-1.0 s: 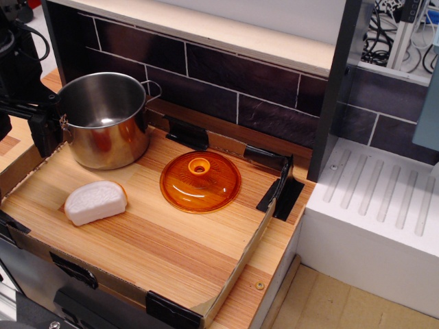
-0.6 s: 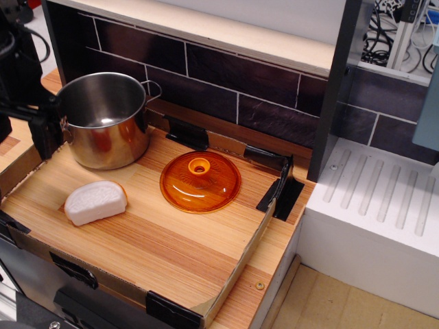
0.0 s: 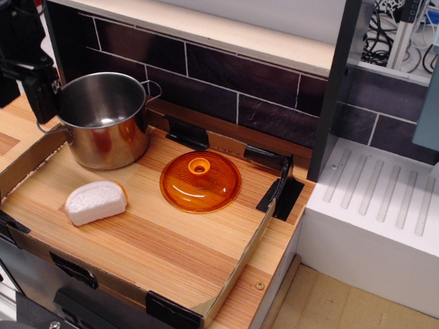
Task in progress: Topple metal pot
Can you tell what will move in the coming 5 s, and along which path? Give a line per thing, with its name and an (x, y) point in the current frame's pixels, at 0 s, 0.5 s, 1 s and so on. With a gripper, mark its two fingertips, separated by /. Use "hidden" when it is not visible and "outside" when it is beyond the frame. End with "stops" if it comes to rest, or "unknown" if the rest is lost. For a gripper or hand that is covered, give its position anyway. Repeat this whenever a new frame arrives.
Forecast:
metal pot: (104, 120) (104, 120) (104, 120) (104, 120) (106, 118) (101, 113) (80, 99) (84, 99) (108, 99) (109, 109) (111, 115)
black robot gripper: (5, 106)/(45, 122) (25, 82)/(66, 98) (54, 82)/(94, 99) (64, 90)/(83, 99) (68, 96)/(74, 99) (61, 89)/(67, 92) (36, 74)/(41, 77) (43, 80)/(49, 84) (70, 75)/(75, 79) (58, 93)/(77, 102) (43, 110)/(84, 128)

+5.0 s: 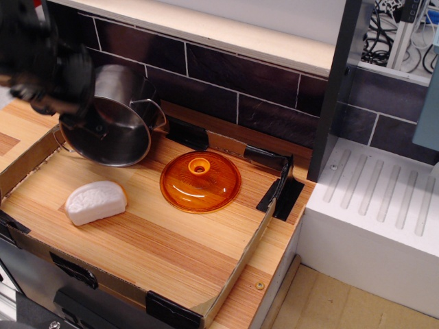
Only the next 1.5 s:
black robot gripper: (43, 110)/(84, 128) (29, 92)/(73, 118) (13, 50)/(51, 70) outside

